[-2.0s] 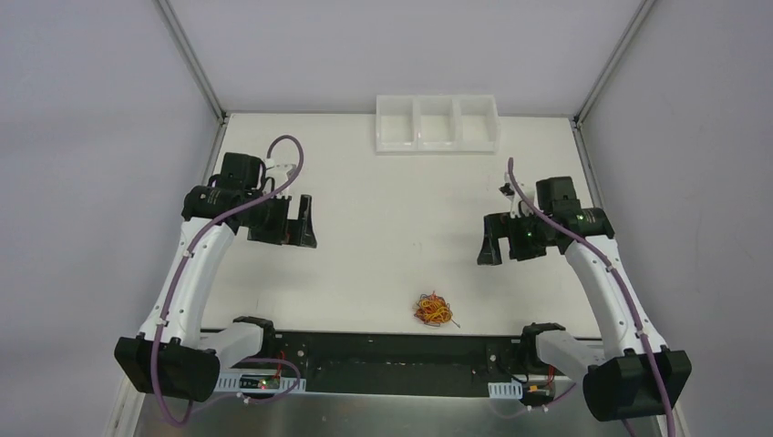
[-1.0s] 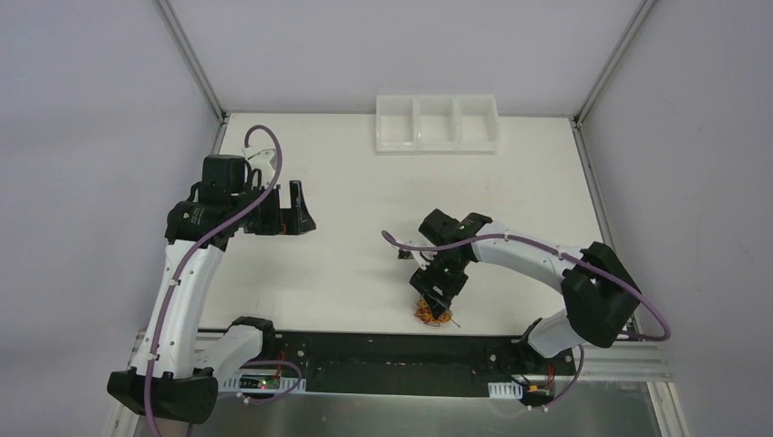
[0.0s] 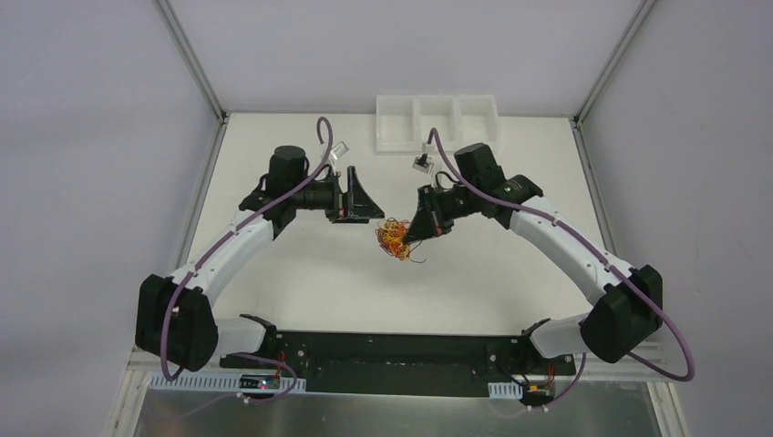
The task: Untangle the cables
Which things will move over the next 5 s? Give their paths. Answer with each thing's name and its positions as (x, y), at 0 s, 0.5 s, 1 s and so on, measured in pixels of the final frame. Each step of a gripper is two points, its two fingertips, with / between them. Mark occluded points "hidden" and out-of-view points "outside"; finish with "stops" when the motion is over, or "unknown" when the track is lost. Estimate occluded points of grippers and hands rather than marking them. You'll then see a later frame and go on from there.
tangled cable bundle: (395, 238) (399, 232) (403, 224) (411, 222) (431, 223) (453, 231) (458, 232) (462, 234) (451, 249) (459, 260) (463, 261)
red-orange cable: (394, 237) (397, 231) (402, 224) (400, 223) (378, 226) (359, 232) (342, 238) (339, 239) (356, 232) (362, 241) (369, 237)
dark cable: (400, 243) (403, 237) (407, 229) (415, 227) (431, 229) (446, 236) (440, 235) (437, 238) (438, 255) stops
yellow cable: (396, 240) (400, 234) (404, 226) (415, 223) (440, 224) (458, 231) (466, 233) (471, 233) (454, 249) (462, 260) (467, 262)
robot's left gripper: (370, 218)/(385, 213) (384, 223)/(392, 219) (390, 231)/(400, 224) (373, 224)/(373, 224) (318, 217)/(318, 217) (267, 223)/(268, 223) (238, 241)/(238, 241) (224, 239)/(224, 239) (279, 201)/(279, 201) (272, 215)/(298, 217) (374, 222)/(367, 254)
robot's right gripper: (404, 241)/(404, 241) (408, 228)/(408, 228) (406, 225)/(406, 225) (424, 223)/(424, 223) (456, 228)/(456, 228) (488, 233)/(488, 233) (508, 234)/(509, 234) (530, 224)/(530, 224) (473, 224)/(473, 224) (486, 246)/(506, 250) (468, 248)/(490, 250)

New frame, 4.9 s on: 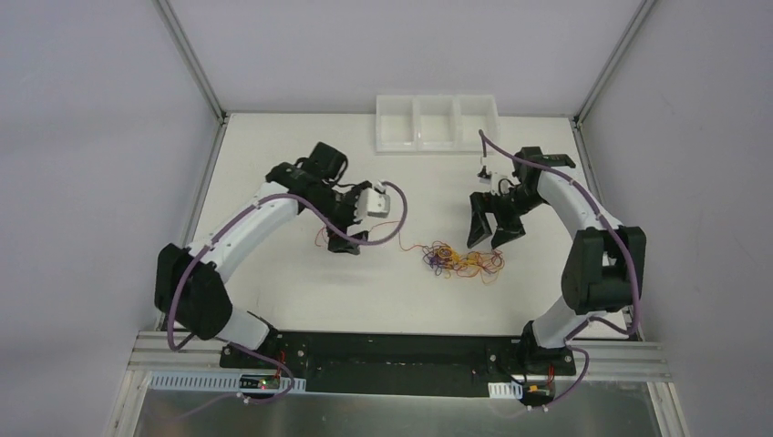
red-orange cable: (368, 237) (370, 240) (355, 237) (337, 232) (342, 187) (348, 141) (364, 101) (392, 91) (391, 105) (392, 125) (393, 126)
dark cable: (440, 258) (440, 258) (430, 254) (418, 249) (422, 250) (426, 252) stops
yellow cable: (467, 262) (467, 262) (471, 265) (476, 269) (478, 270) stops
robot's left gripper: (361, 219)/(359, 251) (411, 222)/(392, 248) (371, 224)/(371, 224) (297, 204)/(297, 205) (270, 165)/(270, 165) (296, 97)/(296, 97) (355, 62)/(355, 62) (368, 42)/(368, 42) (380, 65)/(380, 65) (374, 79)/(389, 89) (363, 84)/(388, 100)
robot's right gripper: (469, 245)/(491, 246) (474, 260)/(492, 262) (489, 272)/(502, 271) (495, 279)/(509, 278) (499, 280)/(512, 279) (481, 252)/(505, 252) (479, 233)/(505, 239) (476, 229)/(500, 238) (475, 229)/(498, 238) (475, 230)/(498, 240) (481, 246)/(507, 252)

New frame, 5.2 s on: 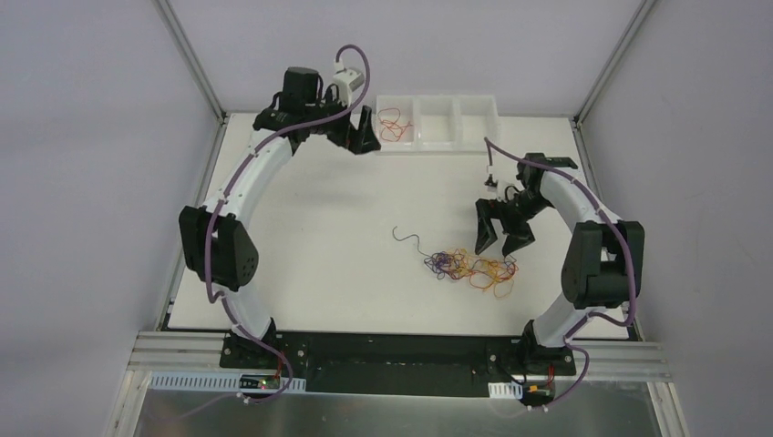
dark cable: (429, 254) (429, 254) (436, 256) (442, 259) (444, 261) (438, 226) (407, 158) (393, 134) (409, 159) (420, 178) (432, 195)
robot's left gripper: (359, 133)/(382, 146) (396, 236)/(413, 238) (436, 253)/(449, 255) (451, 254)/(453, 254) (453, 260)/(453, 261) (454, 234)/(454, 234) (405, 106)/(405, 106) (390, 82)/(390, 82) (413, 144)/(413, 143) (434, 162)/(434, 162) (427, 156)/(430, 153)
robot's right gripper: (476, 252)/(502, 254) (459, 264)/(476, 266) (457, 265)/(469, 268) (460, 270)/(467, 272) (460, 269)/(465, 270) (463, 269)/(469, 270) (466, 269)/(473, 270) (456, 252)/(476, 254) (461, 199)/(483, 185) (420, 185)/(439, 173) (427, 175)/(427, 175)

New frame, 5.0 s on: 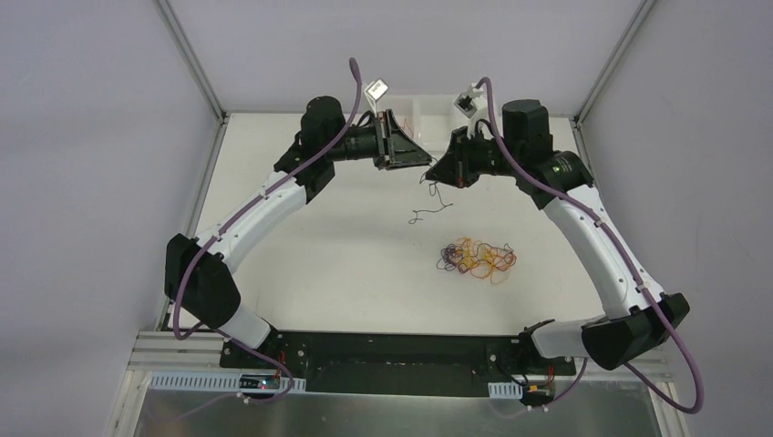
dark cable: (430, 197) (462, 155) (492, 107) (485, 107) (477, 132) (475, 141) (475, 142) (476, 142) (482, 132) (479, 119) (474, 127)
robot's left gripper: (427, 156)/(430, 154) (370, 131)/(384, 117) (366, 139)/(379, 124) (359, 138)/(371, 121) (360, 158)/(377, 147) (406, 214)/(425, 214) (377, 190)/(395, 186) stops
robot's right gripper: (427, 175)/(427, 175) (481, 97)/(481, 97) (498, 62)/(498, 62) (486, 65)/(487, 65) (478, 106)/(503, 109) (488, 177)/(510, 178) (452, 150)/(466, 149) (460, 148)/(461, 147) (479, 113)/(479, 113) (473, 91)/(473, 91) (462, 115)/(486, 116)

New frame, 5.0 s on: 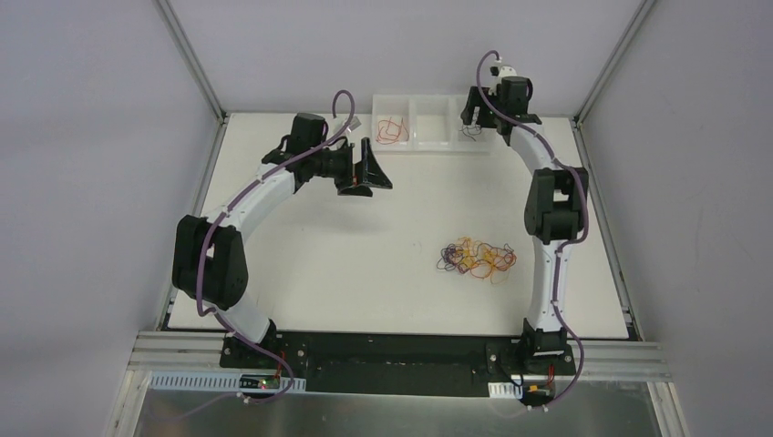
tangled cable bundle: (477, 258) (477, 258) (477, 258) (474, 257) (438, 253) (423, 247) (438, 239) (453, 230) (454, 228) (441, 226) (416, 225)
yellow cable: (484, 260) (484, 260) (484, 259) (482, 258) (461, 256) (455, 249) (467, 235) (479, 221) (475, 216) (456, 213) (424, 206)
robot's left gripper: (374, 192)/(393, 184) (421, 232)/(435, 232) (442, 258)/(452, 259) (455, 259)/(455, 259) (385, 211)/(385, 211) (354, 239)/(354, 239) (311, 235)/(311, 235) (269, 239)/(269, 239) (257, 246)/(257, 246) (301, 199)/(321, 208) (404, 180)/(417, 216)
robot's right gripper: (462, 115)/(485, 117) (488, 161)/(518, 160) (494, 257)/(519, 259) (498, 263)/(504, 263) (504, 262)/(504, 262) (512, 251)/(512, 251) (530, 219)/(530, 219) (532, 198)/(532, 198) (534, 178)/(534, 178) (467, 180)/(467, 180) (429, 162)/(429, 162)

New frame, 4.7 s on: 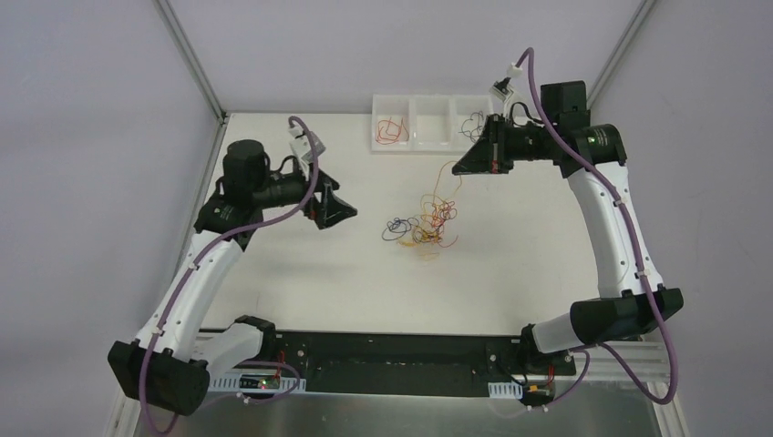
tangled cable bundle: (424, 223) (411, 226) (411, 206) (420, 212) (414, 213) (410, 214) (391, 227) (365, 247) (344, 262) (316, 259) (299, 258)
yellow cable: (435, 209) (417, 204) (418, 172) (427, 175) (425, 174) (423, 173) (436, 145) (460, 117) (470, 116) (482, 123) (493, 127)
robot's left gripper: (338, 183)/(356, 207) (417, 186)/(429, 215) (378, 226)/(378, 228) (378, 196)/(392, 222) (418, 186)/(432, 213) (427, 183)/(429, 185) (383, 219)/(383, 220) (342, 244)/(342, 245) (322, 255)/(323, 255) (293, 254)/(294, 255) (275, 261)/(276, 262)
robot's right gripper: (453, 171)/(453, 171) (423, 155)/(423, 155) (438, 107)/(438, 107) (439, 107)/(439, 107) (435, 112)/(435, 112) (424, 113)/(424, 113) (473, 56)/(473, 56) (545, 0)/(545, 0) outside outside outside

